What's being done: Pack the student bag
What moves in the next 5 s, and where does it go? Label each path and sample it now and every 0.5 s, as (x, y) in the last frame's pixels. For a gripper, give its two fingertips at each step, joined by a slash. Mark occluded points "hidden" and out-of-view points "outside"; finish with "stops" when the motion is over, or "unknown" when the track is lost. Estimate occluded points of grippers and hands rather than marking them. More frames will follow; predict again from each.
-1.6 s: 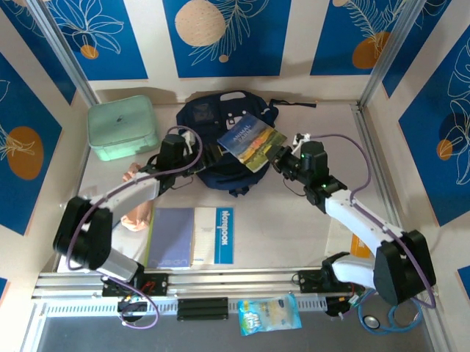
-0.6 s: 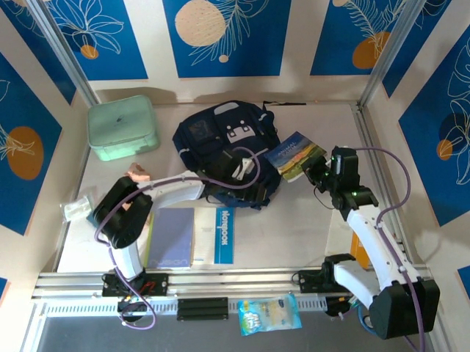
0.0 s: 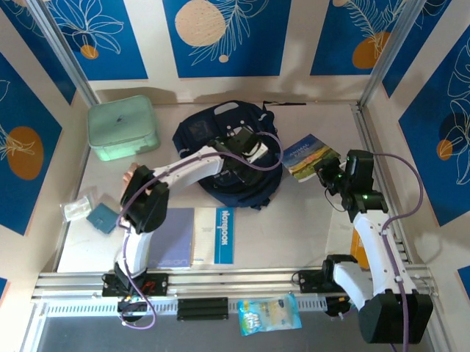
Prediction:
book with landscape cover: (309, 158) (311, 156) (313, 153) (309, 154) (285, 165) (264, 161) (256, 145) hidden hidden hidden hidden
robot's left gripper: (239, 161)/(253, 175) (241, 167)/(249, 176) (242, 170)/(247, 175) (238, 158)/(239, 158) (237, 140)/(237, 140) (244, 139)/(244, 139) (245, 136)/(245, 136) (244, 131)/(244, 131) (241, 129)/(241, 129) (251, 138)/(251, 138) (241, 148)/(259, 151)
robot's right gripper: (317, 165)/(318, 167) (319, 164)/(320, 166) (319, 166)/(320, 167) (325, 164)/(325, 166) (312, 172)/(312, 174) (276, 173)/(277, 174) (264, 153)/(265, 155) (249, 145)/(250, 147) (246, 144)/(254, 159) (273, 159)/(286, 173) (273, 166)/(293, 176)

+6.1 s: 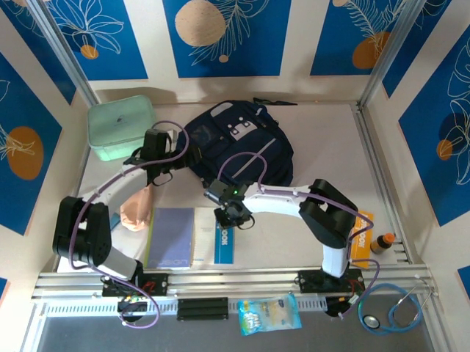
blue and white notebook: (213, 235) (219, 228) (221, 224) (221, 224) (221, 224) (222, 224) (223, 221) (214, 189) (204, 156) (207, 126) (208, 128)
robot's left gripper: (174, 161)/(196, 155) (178, 164)/(198, 157) (192, 204)/(205, 199) (198, 220)/(208, 217) (200, 221)/(208, 218) (203, 221)/(208, 218) (209, 213)/(214, 211) (200, 208)/(200, 207) (192, 158)/(192, 158) (198, 124)/(198, 123) (198, 124)/(198, 124)
robot's right gripper: (226, 223)/(232, 221) (232, 214)/(238, 213) (231, 209)/(237, 209) (231, 210)/(238, 210) (233, 211)/(239, 212) (234, 211)/(239, 212) (234, 211)/(239, 212) (231, 200)/(242, 202) (236, 164)/(250, 173) (229, 142)/(235, 159) (221, 136)/(223, 151)

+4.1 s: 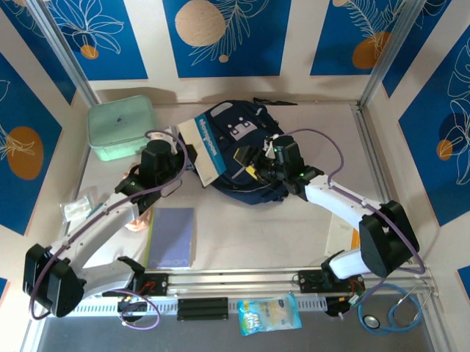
blue and white notebook: (202, 150) (208, 120) (208, 130) (209, 137) (231, 142) (287, 143) (315, 149) (320, 155) (319, 158) (302, 159) (267, 158)
robot's left gripper: (193, 148)/(193, 148) (198, 122)/(198, 122) (196, 130)/(196, 130) (194, 141)/(194, 141) (188, 151)/(200, 137) (226, 146)/(248, 147) (258, 162)/(272, 172) (258, 164)/(265, 170) (258, 159)/(258, 159) (243, 132)/(243, 132) (247, 134)/(247, 134)
robot's right gripper: (236, 157)/(247, 168) (227, 139)/(233, 156) (223, 134)/(224, 147) (227, 138)/(228, 142) (240, 144)/(241, 144) (305, 141)/(305, 141) (322, 160)/(322, 160) (326, 162)/(326, 163) (330, 165)/(330, 166) (313, 164)/(313, 164) (273, 167)/(273, 167)

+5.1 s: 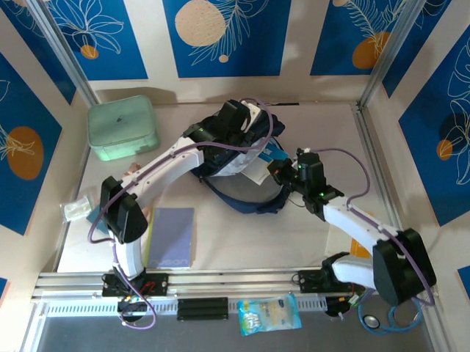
navy blue backpack: (237, 158) (237, 160) (237, 160) (237, 161) (237, 161) (238, 159) (240, 155) (244, 152) stops
blue and white notebook: (260, 158) (251, 152) hidden hidden hidden hidden hidden hidden hidden hidden hidden
purple notebook with green spine: (170, 238) (170, 238) (170, 238) (170, 238) (170, 238) (170, 238) (170, 238) (170, 238) (170, 238) (187, 228) (190, 223)
robot's left gripper: (247, 134)/(247, 134) (246, 133)/(246, 134) (244, 133)/(244, 133) (242, 134)/(242, 134) (245, 155)/(248, 156) (214, 168)/(237, 172) (213, 170)/(235, 168) (203, 173)/(226, 172) (175, 224)/(199, 218) (193, 219)/(212, 207) (177, 203)/(196, 190)
robot's right gripper: (269, 165)/(270, 165) (263, 164)/(263, 164) (247, 154)/(249, 158) (254, 156)/(262, 170) (294, 160)/(307, 173) (288, 160)/(304, 170) (279, 161)/(295, 171) (273, 160)/(290, 169) (258, 163)/(277, 170) (255, 162)/(274, 168) (219, 180)/(236, 181)

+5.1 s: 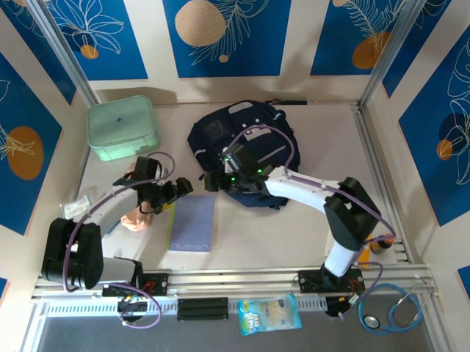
purple notebook with green spine: (190, 223) (190, 223) (190, 223) (190, 222) (197, 218) (196, 209) (192, 199) (204, 148) (225, 131) (231, 128) (247, 132)
robot's left gripper: (171, 205)/(190, 192) (170, 211)/(186, 204) (168, 217)/(184, 210) (170, 217)/(185, 210) (178, 206)/(190, 200) (185, 205)/(188, 204) (178, 187)/(179, 187) (187, 136)/(187, 136) (212, 129)/(213, 129) (214, 127)/(214, 127) (208, 141)/(215, 130)
robot's right gripper: (209, 184)/(225, 184) (204, 203)/(215, 202) (205, 205)/(215, 204) (204, 203)/(215, 202) (206, 199)/(217, 199) (206, 199)/(217, 199) (214, 188)/(230, 188) (245, 159)/(260, 167) (244, 145)/(250, 160) (246, 137)/(247, 146) (253, 144)/(253, 145)

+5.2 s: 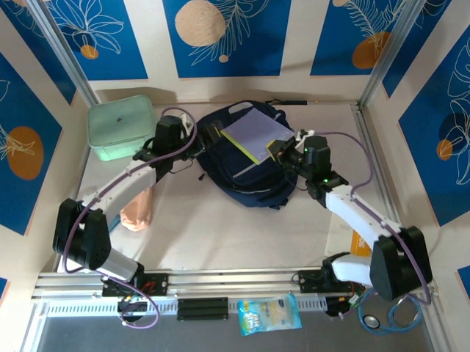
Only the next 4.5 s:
navy blue backpack: (245, 152) (245, 152) (245, 152) (245, 152) (245, 152) (244, 153) (243, 155) (243, 164) stops
purple notebook with green spine: (257, 136) (293, 144) (322, 151) (322, 152) (327, 154) (322, 157) (297, 161) (267, 159) (256, 154) (246, 155)
robot's left gripper: (206, 145)/(218, 135) (233, 159)/(256, 168) (258, 165)/(271, 180) (257, 166)/(266, 177) (259, 168)/(263, 173) (254, 153)/(254, 153) (250, 136)/(250, 136) stops
robot's right gripper: (269, 145)/(269, 146) (307, 154)/(307, 154) (327, 160)/(328, 161) (328, 160)/(329, 161) (330, 163)/(331, 164) (337, 167)/(338, 168) (308, 170)/(309, 171) (276, 167)/(277, 168) (267, 166)/(267, 167) (253, 167)/(257, 173)

